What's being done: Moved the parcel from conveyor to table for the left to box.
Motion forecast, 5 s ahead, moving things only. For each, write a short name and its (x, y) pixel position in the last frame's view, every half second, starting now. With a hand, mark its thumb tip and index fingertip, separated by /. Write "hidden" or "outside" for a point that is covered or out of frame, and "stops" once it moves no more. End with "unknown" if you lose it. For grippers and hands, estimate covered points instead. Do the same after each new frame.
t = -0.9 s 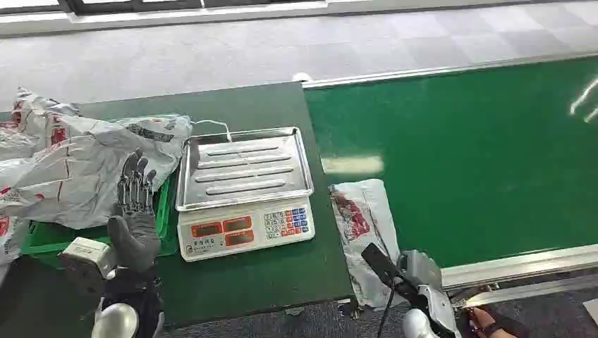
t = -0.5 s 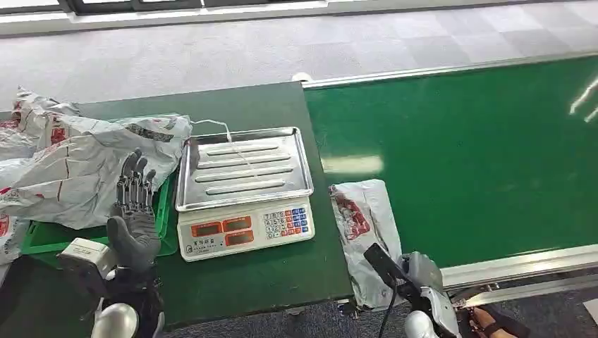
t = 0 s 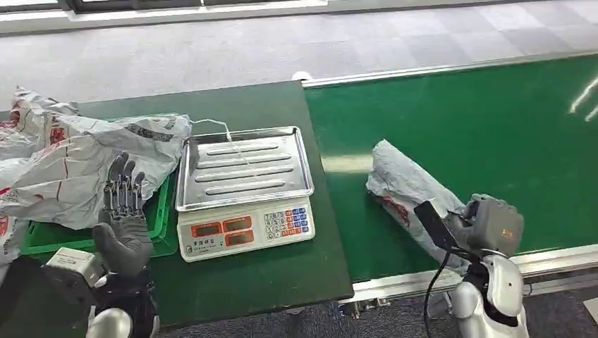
grey plastic parcel with red print: (420, 207) (379, 164) (338, 121) (298, 90) (268, 113) (237, 136) (226, 153) (229, 166) (231, 179) (231, 182) (233, 184)
left robot hand: (99, 227)/(118, 158) (97, 227)/(117, 157) (96, 226)/(117, 156) (94, 224)/(117, 155) (94, 215)/(117, 148) (94, 206)/(117, 142) (114, 202)/(126, 139) (148, 202)/(142, 140) (183, 201)/(158, 140) (247, 196)/(239, 140) (264, 209)/(284, 161)
right robot hand: (452, 222)/(470, 202) (402, 162)/(412, 136) (351, 102)/(354, 71) (306, 63)/(303, 26) (283, 105)/(279, 61) (260, 147)/(255, 97) (272, 182)/(274, 129) (308, 210)/(322, 159) (344, 239)/(369, 188) (354, 230)/(383, 182) (358, 223)/(387, 178)

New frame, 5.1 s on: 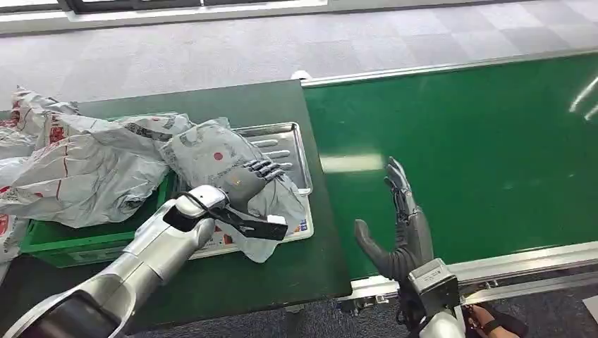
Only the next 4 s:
grey plastic parcel with red print: (234, 185) (231, 179) (214, 179) (179, 158) (116, 125) (78, 131) (76, 150) (76, 161) (75, 173)
left robot hand: (264, 213)/(291, 166) (264, 209)/(282, 185) (251, 207)/(268, 184) (226, 191)/(244, 161) (184, 168)/(201, 127) (150, 166)/(159, 124) (143, 160)/(144, 118) (148, 151)/(145, 108) (154, 142)/(147, 98)
right robot hand: (359, 222)/(388, 177) (355, 221)/(383, 177) (359, 224)/(386, 181) (363, 230)/(391, 188) (366, 238)/(394, 196) (362, 240)/(390, 197) (360, 241)/(387, 197) (360, 237)/(388, 194) (361, 232)/(390, 190)

